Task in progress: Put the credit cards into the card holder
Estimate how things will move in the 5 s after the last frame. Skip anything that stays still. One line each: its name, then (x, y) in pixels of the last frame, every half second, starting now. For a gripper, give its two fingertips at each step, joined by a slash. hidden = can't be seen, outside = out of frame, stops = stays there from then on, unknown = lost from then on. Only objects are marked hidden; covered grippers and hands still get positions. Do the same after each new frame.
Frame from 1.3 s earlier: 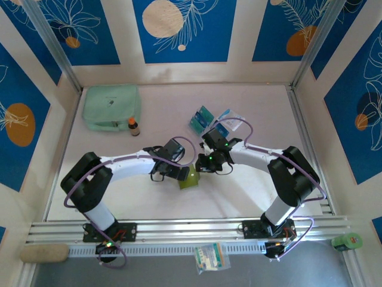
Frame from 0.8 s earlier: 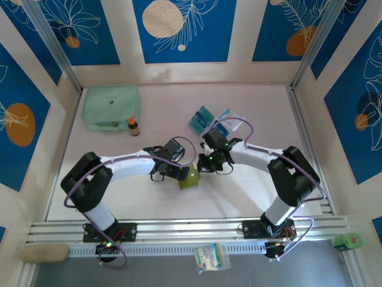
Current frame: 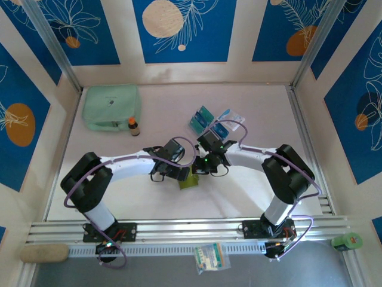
robot's left gripper: (164, 168)/(183, 174) (164, 168)/(183, 175) (164, 168)/(183, 175) (164, 168)/(183, 175) (164, 168)/(183, 175) (161, 170)/(180, 173) (155, 168)/(175, 166) (154, 164)/(173, 161) (150, 149)/(170, 146) (121, 124)/(143, 122) (102, 136)/(125, 133)
robot's right gripper: (194, 172)/(195, 172) (193, 173)/(193, 173) (193, 173)/(193, 173) (193, 173)/(193, 173) (192, 174)/(193, 174) (193, 174)/(193, 174) (192, 174)/(193, 175) (189, 179)/(198, 180) (211, 142)/(229, 148) (255, 131)/(273, 144) (264, 133)/(283, 143)

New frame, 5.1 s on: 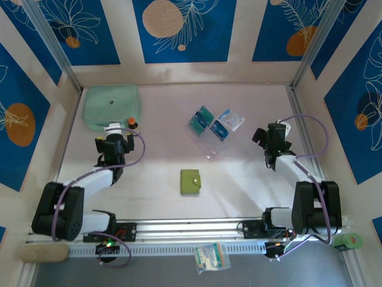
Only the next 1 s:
robot's left gripper: (103, 138)/(125, 135) (109, 137)/(130, 136) (113, 136)/(133, 137)
robot's right gripper: (262, 134)/(281, 143) (251, 133)/(271, 137) (244, 132)/(264, 133)

